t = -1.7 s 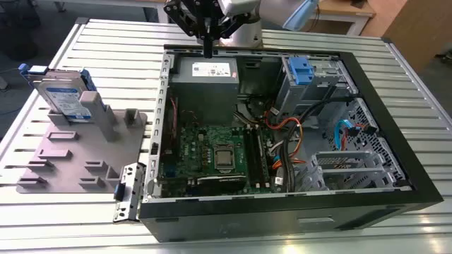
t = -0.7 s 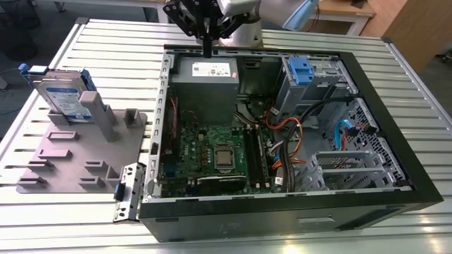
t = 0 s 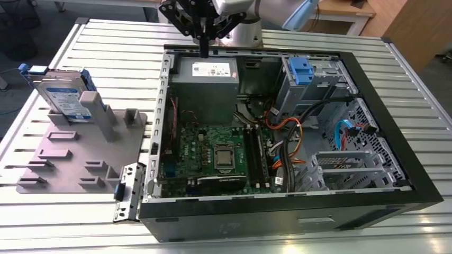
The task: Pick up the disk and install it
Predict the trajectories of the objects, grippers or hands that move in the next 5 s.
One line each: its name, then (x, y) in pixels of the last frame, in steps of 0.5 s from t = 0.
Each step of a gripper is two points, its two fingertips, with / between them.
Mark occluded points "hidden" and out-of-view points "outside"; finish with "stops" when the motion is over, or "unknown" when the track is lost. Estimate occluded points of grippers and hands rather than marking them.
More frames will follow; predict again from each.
black robot gripper: (203, 57)/(206, 57) (200, 57)/(204, 57) (199, 57)/(202, 57) (197, 57)/(200, 57) (195, 57)/(199, 57) (194, 57)/(197, 57) (192, 57)/(196, 57) (192, 57)/(195, 57) (191, 57)/(195, 57) (189, 57)/(193, 57) (187, 57)/(191, 57)

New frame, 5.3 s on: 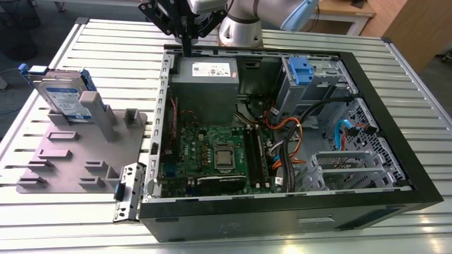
black robot gripper: (186, 56)/(189, 56) (185, 56)/(188, 56) (183, 56)/(187, 56) (182, 56)/(186, 56) (181, 56)/(185, 56) (179, 56)/(183, 56) (178, 56)/(182, 56) (177, 56)/(181, 56) (176, 56)/(179, 56) stops

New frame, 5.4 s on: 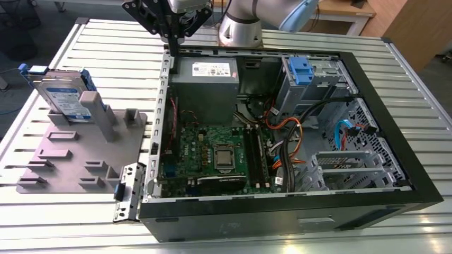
black robot gripper: (172, 56)/(176, 56) (170, 56)/(174, 56) (168, 56)/(172, 56) (166, 56)/(170, 56) (164, 56)/(168, 56) (162, 56)/(166, 56) (161, 56)/(165, 56) (160, 56)/(164, 56) (159, 56)/(162, 56) stops

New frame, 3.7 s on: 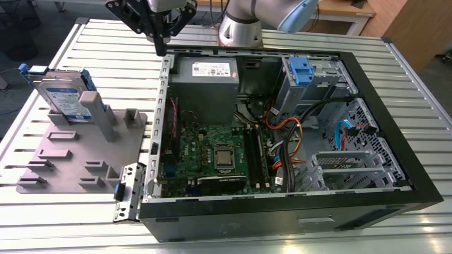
black robot gripper: (160, 56)/(163, 56) (158, 56)/(161, 56) (156, 55)/(160, 55) (155, 55)/(158, 55) (153, 55)/(157, 55) (152, 55)/(156, 55) (151, 55)/(155, 55) (151, 55)/(154, 55) (150, 55)/(153, 55) (148, 55)/(152, 55) (146, 55)/(149, 55)

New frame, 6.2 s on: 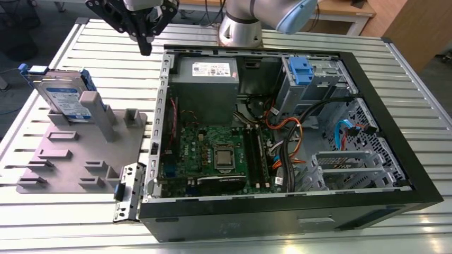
black robot gripper: (144, 55)/(148, 55) (143, 55)/(146, 55) (141, 55)/(145, 55) (140, 54)/(143, 54) (135, 54)/(138, 54) (127, 54)/(131, 54) (120, 54)/(123, 54) (112, 54)/(116, 54) (105, 54)/(108, 54) (97, 53)/(100, 53) (90, 53)/(94, 53)

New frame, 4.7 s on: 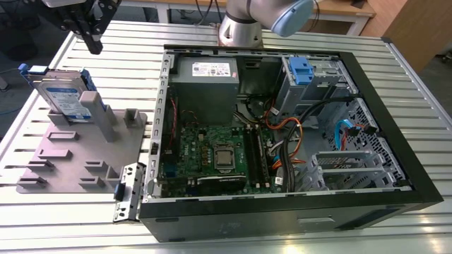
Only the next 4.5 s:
black robot gripper: (94, 53)/(97, 53) (87, 53)/(91, 53) (81, 53)/(85, 53) (78, 53)/(82, 53) (77, 53)/(81, 53) (77, 54)/(81, 54) stops

